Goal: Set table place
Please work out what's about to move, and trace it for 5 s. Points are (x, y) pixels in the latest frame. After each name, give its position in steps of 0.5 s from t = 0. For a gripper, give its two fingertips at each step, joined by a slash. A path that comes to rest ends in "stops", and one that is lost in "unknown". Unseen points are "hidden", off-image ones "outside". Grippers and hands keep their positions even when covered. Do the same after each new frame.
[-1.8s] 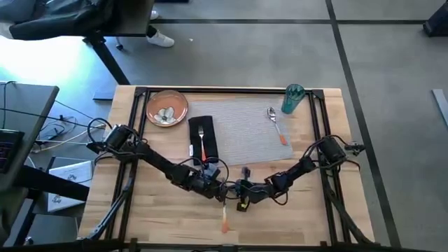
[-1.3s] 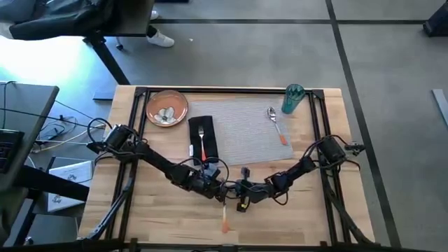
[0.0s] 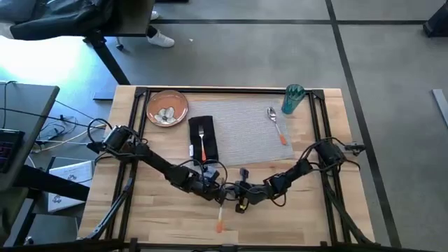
knife with orange handle: (222, 207) (220, 207) (218, 207) (218, 206) (212, 203) (210, 201) (220, 193) (228, 188) (231, 189) (233, 190) (237, 185)
left gripper: (225, 197)/(221, 199) (224, 197)/(220, 199) (222, 197)/(219, 199) (222, 197)/(219, 199) (219, 196)/(217, 198) (220, 193)/(219, 195) (232, 181)/(230, 183) (234, 177)/(233, 180) (235, 182)/(233, 185) (235, 188)/(234, 190) (234, 180)/(232, 184)
right gripper: (225, 188)/(224, 193) (225, 188)/(224, 193) (225, 188)/(225, 193) (225, 188)/(225, 193) (225, 187)/(224, 193) (231, 190)/(231, 194) (245, 194)/(244, 198) (235, 185)/(234, 193) (230, 191)/(230, 197) (224, 197)/(225, 201) (225, 192)/(225, 195)

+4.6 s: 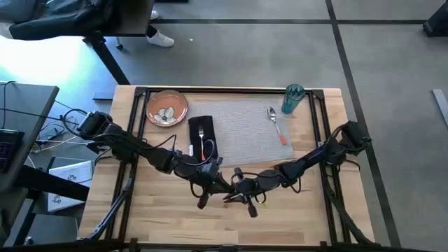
knife with orange handle: (234, 190) (238, 183) (244, 166) (247, 148) (245, 149) (243, 149) (242, 149) (240, 151) (239, 155) (237, 174) (236, 188)
left gripper: (235, 189)/(234, 191) (231, 177)/(229, 182) (220, 166)/(220, 175) (227, 161)/(230, 170) (233, 153)/(235, 162) (233, 151)/(235, 158) (232, 152)/(234, 156) (233, 155)/(234, 157) (235, 159)/(235, 162) (236, 179)/(235, 182) (234, 195)/(232, 198)
right gripper: (223, 198)/(224, 202) (226, 188)/(226, 191) (230, 170)/(230, 172) (236, 149)/(236, 151) (235, 149)/(234, 152) (233, 148)/(232, 151) (233, 148)/(232, 152) (237, 151)/(236, 155) (244, 154)/(242, 161) (245, 164)/(247, 174) (246, 171)/(250, 183)

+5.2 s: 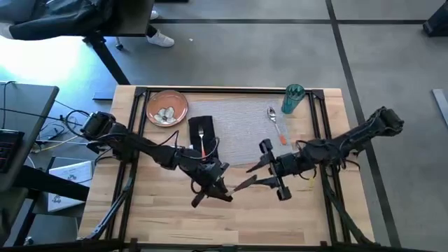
knife with orange handle: (235, 190) (239, 185) (242, 183) (243, 183) (243, 171) (242, 164) (243, 167) (236, 183) (234, 190) stops
left gripper: (232, 198)/(231, 201) (233, 194)/(231, 197) (233, 192)/(231, 195) (234, 190)/(232, 194) (237, 185)/(235, 189) (241, 177)/(239, 181) (242, 167)/(242, 174) (240, 167)/(239, 174) (227, 176)/(226, 183) (224, 179)/(223, 187) (221, 182)/(220, 190)
right gripper: (246, 172)/(252, 183) (246, 175)/(251, 186) (246, 178)/(252, 188) (248, 179)/(253, 185) (242, 163)/(245, 169) (240, 159)/(242, 163) (239, 163)/(241, 165) (241, 164)/(242, 166) (244, 174)/(245, 177) (244, 178)/(244, 183) (243, 181)/(244, 188)

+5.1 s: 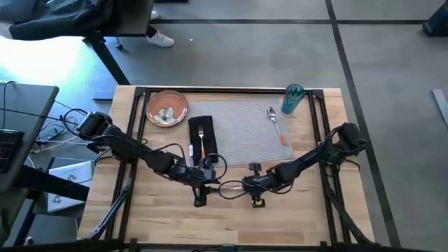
knife with orange handle: (234, 190) (234, 195) (237, 206) stops
left gripper: (221, 183)/(219, 191) (218, 189)/(218, 197) (221, 190)/(220, 198) (225, 189)/(224, 198) (229, 188)/(227, 196) (232, 186)/(230, 194) stops
right gripper: (243, 182)/(244, 189) (246, 191)/(248, 198) (246, 194)/(249, 200) (239, 192)/(242, 197) (236, 191)/(240, 196) stops

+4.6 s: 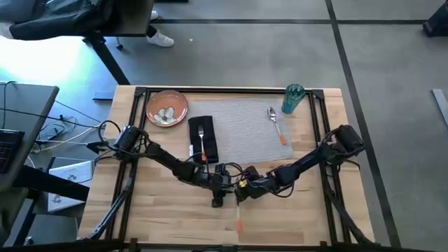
left gripper: (234, 184)/(233, 193) (233, 185)/(232, 193) (235, 186)/(231, 194) (237, 187)/(230, 194) (234, 189)/(228, 196) (233, 190)/(227, 197) (233, 192)/(227, 197) (232, 192)/(227, 197) (232, 192)/(227, 197) stops

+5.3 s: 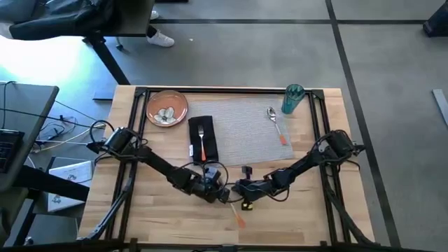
right gripper: (232, 185)/(233, 191) (232, 185)/(234, 190) (239, 185)/(239, 191) (239, 191)/(239, 197) (239, 196)/(239, 203) (237, 193)/(238, 201) (235, 189)/(236, 197) (233, 185)/(235, 192) (232, 183)/(233, 188) stops

